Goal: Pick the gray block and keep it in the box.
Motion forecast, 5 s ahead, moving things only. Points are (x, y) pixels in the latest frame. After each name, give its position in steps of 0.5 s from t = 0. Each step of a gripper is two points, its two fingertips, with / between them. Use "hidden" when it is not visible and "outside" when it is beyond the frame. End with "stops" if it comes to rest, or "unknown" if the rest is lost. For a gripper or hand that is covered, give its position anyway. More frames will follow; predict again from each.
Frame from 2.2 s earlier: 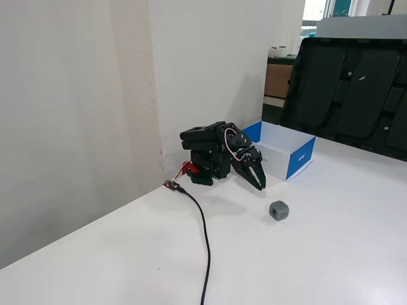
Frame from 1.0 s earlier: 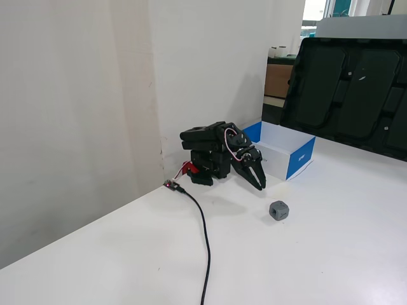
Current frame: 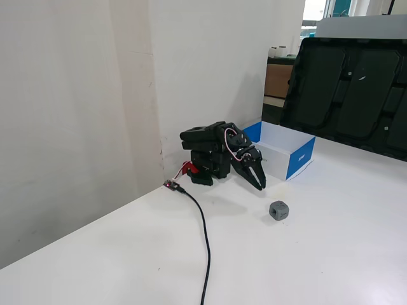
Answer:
gray block: (279, 210) (279, 210) (279, 210) (279, 210) (279, 210) (279, 210) (279, 210) (278, 210) (277, 209) (280, 203) (295, 178)
gripper: (264, 189)/(264, 189) (264, 189)/(264, 189) (265, 185)/(265, 185) (267, 185)/(268, 186) (273, 188)/(280, 190) (276, 195)/(284, 200) (279, 202)/(287, 209) (276, 208)/(284, 217) (276, 209)/(281, 214) (280, 208)/(284, 213) (299, 180)/(307, 182)

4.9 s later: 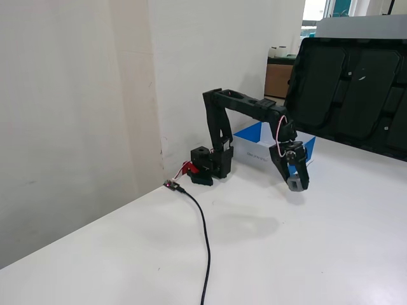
gray block: (296, 183) (293, 157) (289, 130) (284, 125) hidden hidden hidden hidden hidden hidden hidden
gripper: (295, 187)/(303, 190) (300, 151)/(309, 149) (288, 126)/(296, 123) (280, 133)/(287, 130) (277, 134)/(286, 130) (287, 140)/(287, 140) (295, 158)/(295, 158) (279, 180)/(279, 180) (272, 185)/(272, 185) (266, 188)/(266, 188) (262, 190)/(262, 190)

